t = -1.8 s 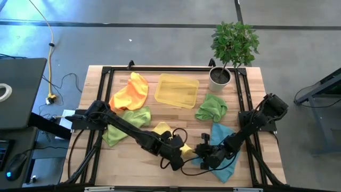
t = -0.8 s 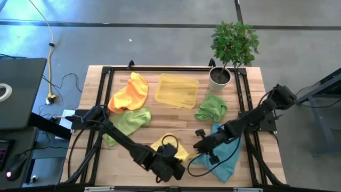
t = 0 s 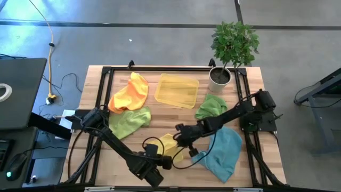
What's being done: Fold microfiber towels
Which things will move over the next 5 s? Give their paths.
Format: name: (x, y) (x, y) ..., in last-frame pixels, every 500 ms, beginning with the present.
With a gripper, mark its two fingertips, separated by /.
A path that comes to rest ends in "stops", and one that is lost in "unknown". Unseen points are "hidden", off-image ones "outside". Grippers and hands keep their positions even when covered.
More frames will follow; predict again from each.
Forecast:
yellow microfiber towel: (167, 149) (167, 148) (167, 146) (167, 143) (168, 142) (170, 137) (172, 132) (173, 131) (173, 131) (170, 133) (166, 134)
robot's left gripper: (160, 157)/(160, 157) (157, 152)/(157, 152) (155, 150)/(156, 150) (152, 149)/(158, 150) (155, 153)/(159, 156) (149, 160)/(151, 163) (141, 159)/(143, 163) (145, 154)/(147, 157) (147, 151)/(149, 154) (144, 151)/(146, 154) (133, 136)/(135, 140)
robot's right gripper: (177, 146)/(177, 146) (172, 140)/(172, 140) (171, 138)/(171, 138) (173, 130)/(172, 124) (174, 146)/(174, 140) (175, 147)/(176, 142) (182, 135)/(182, 130) (184, 125)/(186, 121) (184, 124)/(186, 120) (178, 130)/(181, 127) (174, 131)/(175, 129)

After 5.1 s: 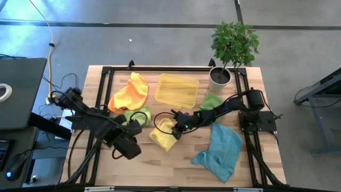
yellow microfiber towel: (165, 134) (166, 131) (169, 107) (173, 84) (171, 82) (171, 82) (172, 85) (173, 89) (175, 90) stops
robot's left gripper: (133, 135)/(135, 139) (132, 128)/(133, 132) (131, 117)/(133, 122) (131, 107)/(132, 110) (130, 103)/(132, 106) (130, 103)/(133, 106) (130, 106)/(132, 109) (129, 108)/(131, 112) stops
robot's right gripper: (174, 130)/(174, 129) (173, 124)/(173, 124) (174, 99)/(174, 99) (179, 80)/(179, 80) (176, 78)/(176, 78) (174, 80)/(174, 80) (172, 78)/(173, 78) (175, 85)/(176, 85) (179, 88)/(180, 88) (183, 92)/(186, 90) (197, 105)/(199, 102)

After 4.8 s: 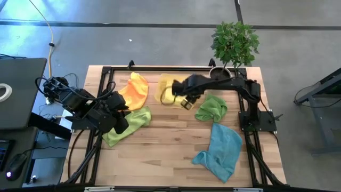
robot's left gripper: (129, 108)/(131, 112) (129, 110)/(131, 114) (138, 119)/(140, 123) (154, 132)/(156, 135) (163, 151)/(165, 155) (164, 159)/(166, 163) (164, 160)/(166, 164) (163, 163)/(164, 168) (163, 164)/(163, 168) (163, 165)/(163, 169) (168, 152)/(168, 157)
robot's right gripper: (194, 99)/(196, 95) (205, 116)/(206, 112) (219, 142)/(221, 138) (224, 171)/(225, 168) (225, 171)/(226, 167) (219, 180)/(220, 176) (214, 180)/(214, 176) (214, 182)/(216, 178) (213, 183)/(214, 179) (214, 185)/(214, 184) (219, 180)/(219, 180)

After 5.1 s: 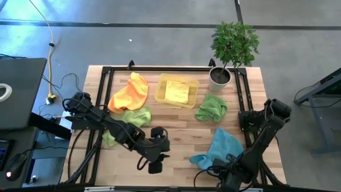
blue microfiber towel: (220, 155) (220, 155) (221, 155) (220, 154) (219, 154) (199, 149) (186, 135) (180, 121) (178, 108) (175, 102) (175, 111)
robot's left gripper: (170, 150)/(170, 156) (191, 155)/(189, 165) (199, 155)/(199, 164) (197, 158)/(197, 165) (192, 165)/(192, 165) (180, 140)/(180, 140) (165, 124)/(165, 124) (164, 109)/(164, 109) (157, 94)/(157, 94) (156, 87)/(156, 87) (159, 146)/(159, 146)
robot's right gripper: (220, 177)/(220, 177) (221, 175)/(221, 175) (225, 167)/(225, 167) (221, 163)/(221, 163) (219, 162)/(219, 162) (214, 146)/(214, 146) (202, 126)/(202, 126) (197, 110)/(197, 110) (197, 94)/(197, 94) (197, 89)/(197, 89) (199, 140)/(199, 140)

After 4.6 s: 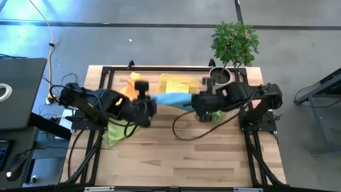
blue microfiber towel: (175, 101) (175, 114) (176, 126) (176, 139) (176, 138) stops
robot's left gripper: (157, 101)/(157, 101) (159, 156)/(159, 156) (160, 171)/(160, 171) (164, 149)/(164, 149) (161, 136)/(161, 136) (156, 130)/(156, 130) (157, 125)/(157, 125) (157, 124)/(157, 125) (154, 118)/(154, 119) (155, 130)/(155, 130) (158, 136)/(158, 136)
robot's right gripper: (196, 99)/(196, 99) (198, 150)/(198, 150) (200, 166)/(200, 166) (197, 141)/(197, 141) (195, 133)/(195, 133) (193, 128)/(193, 125) (193, 127)/(193, 124) (194, 129)/(193, 126) (196, 121)/(196, 118) (197, 119)/(199, 116) (193, 128)/(195, 126)

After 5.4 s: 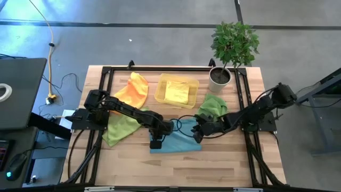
blue microfiber towel: (175, 136) (178, 136) (180, 135) (184, 134) stops
robot's left gripper: (159, 138)/(159, 138) (163, 136)/(163, 136) (166, 135)/(166, 136) (161, 135)/(161, 135) (156, 141)/(156, 141) (161, 144)/(161, 144) (163, 140)/(163, 140) (161, 144)/(161, 144) stops
robot's right gripper: (191, 130)/(193, 128) (188, 136)/(189, 134) (191, 135)/(192, 133) (194, 134)/(196, 132) (195, 143)/(198, 142) (197, 146)/(200, 145) (197, 144)/(201, 142) (203, 134)/(207, 133) (200, 128)/(207, 127) stops

